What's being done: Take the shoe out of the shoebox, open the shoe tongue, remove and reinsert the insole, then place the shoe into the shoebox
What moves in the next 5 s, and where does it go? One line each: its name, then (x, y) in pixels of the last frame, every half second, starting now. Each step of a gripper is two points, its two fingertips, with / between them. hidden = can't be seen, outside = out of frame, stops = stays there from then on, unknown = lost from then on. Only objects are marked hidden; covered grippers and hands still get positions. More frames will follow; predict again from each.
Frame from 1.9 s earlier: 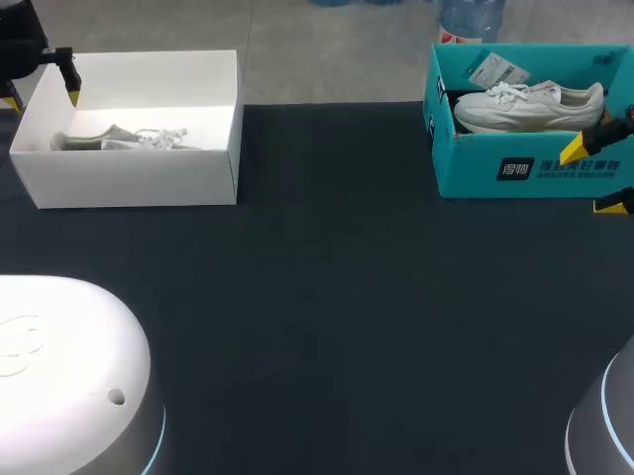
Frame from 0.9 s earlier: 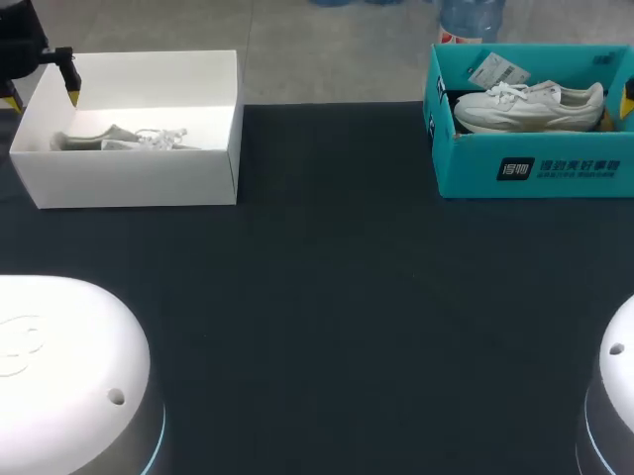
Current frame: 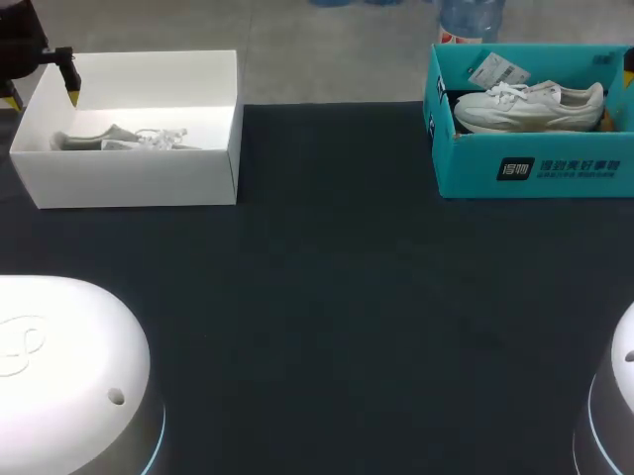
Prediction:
robot's right gripper: (627, 83)/outside outside (632, 61)/outside (613, 50)/outside (605, 45)/outside (595, 54)/outside (583, 80)/(628, 87) (578, 96)/(621, 104) (579, 106)/(621, 114) (579, 117)/(610, 122) (595, 120)/(601, 121)

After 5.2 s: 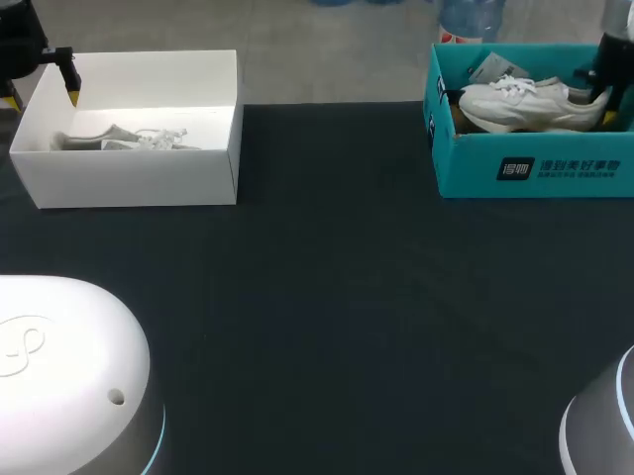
white sneaker: (534, 107) (546, 89) (550, 61) (548, 33) (549, 35) (523, 47) (483, 58) (447, 76) (424, 100) (413, 112) (407, 123)
robot's right gripper: (595, 120)/(602, 121) (611, 98)/(618, 99) (618, 66)/(624, 66) (620, 35)/(627, 35) (622, 35)/(629, 35) (600, 43)/(608, 42) (564, 54)/(571, 53) (529, 69)/(537, 69) (509, 94)/(517, 93) (505, 94)/(513, 93) (501, 103)/(509, 102)

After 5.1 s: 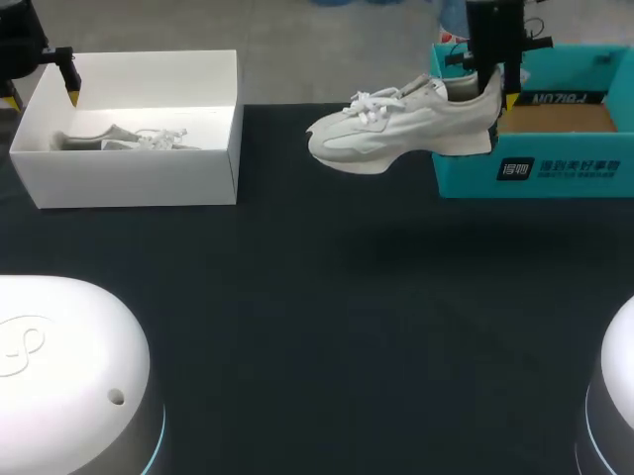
white sneaker: (406, 125) (384, 168) (367, 199) (362, 207) (361, 214) (356, 250) (351, 273) (346, 292) (344, 300) stops
robot's right gripper: (496, 111)/(504, 110) (481, 154)/(489, 152) (469, 188)/(478, 187) (464, 191)/(473, 190) (464, 191)/(472, 190) (454, 238)/(462, 237) (445, 276)/(452, 275) (432, 294)/(440, 294) (407, 286)/(441, 283) (406, 258)/(455, 241) (416, 253)/(452, 227)

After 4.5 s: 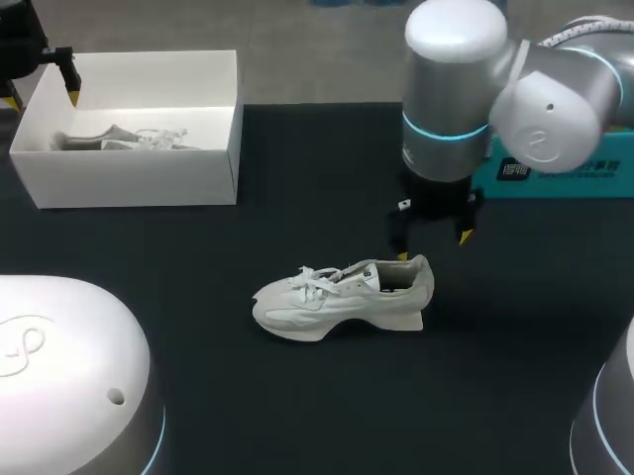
robot's right gripper: (406, 258)/(455, 241) (416, 253)/(452, 227) (429, 245)/(455, 214) (447, 252)/(453, 210) (463, 254)/(456, 210) (493, 279)/(488, 235) (498, 292)/(491, 245) (498, 291)/(491, 245) (481, 292)/(473, 246) (448, 301)/(439, 258) (425, 310)/(415, 267)

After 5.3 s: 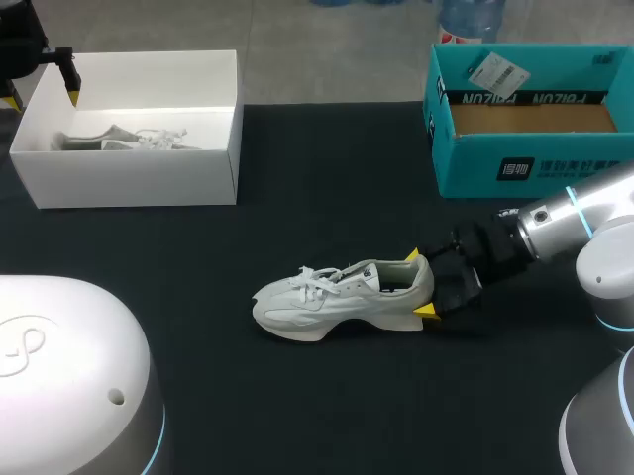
robot's left gripper: (73, 104)/(23, 108) (73, 104)/(23, 108) (73, 104)/(23, 108) (73, 104)/(23, 108) (73, 104)/(23, 108) (73, 104)/(23, 108) (69, 103)/(18, 113) (76, 100)/(29, 121) (79, 107)/(38, 133) (103, 124)/(81, 157) (112, 141)/(112, 175)
robot's right gripper: (416, 313)/(405, 270) (409, 321)/(397, 280) (405, 318)/(397, 282) (409, 321)/(403, 284) stops

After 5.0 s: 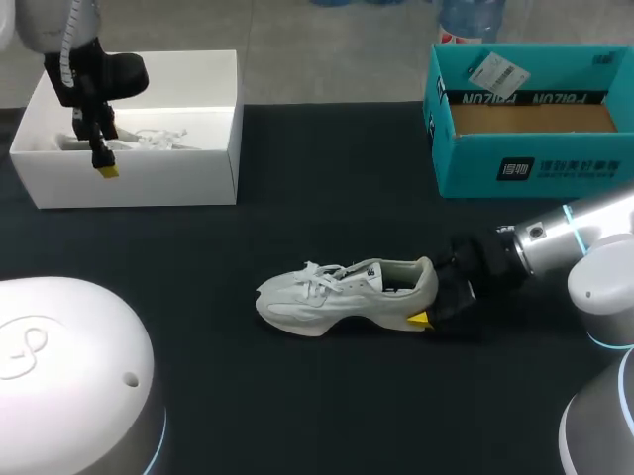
robot's left gripper: (112, 141)/(112, 175) (112, 141)/(112, 175) (132, 146)/(156, 174) (173, 177)/(212, 200) (212, 204)/(251, 228) (225, 214)/(265, 238) (227, 212)/(270, 235) (247, 220)/(302, 226) (287, 246)/(341, 256) (316, 263)/(369, 271) (337, 263)/(389, 271)

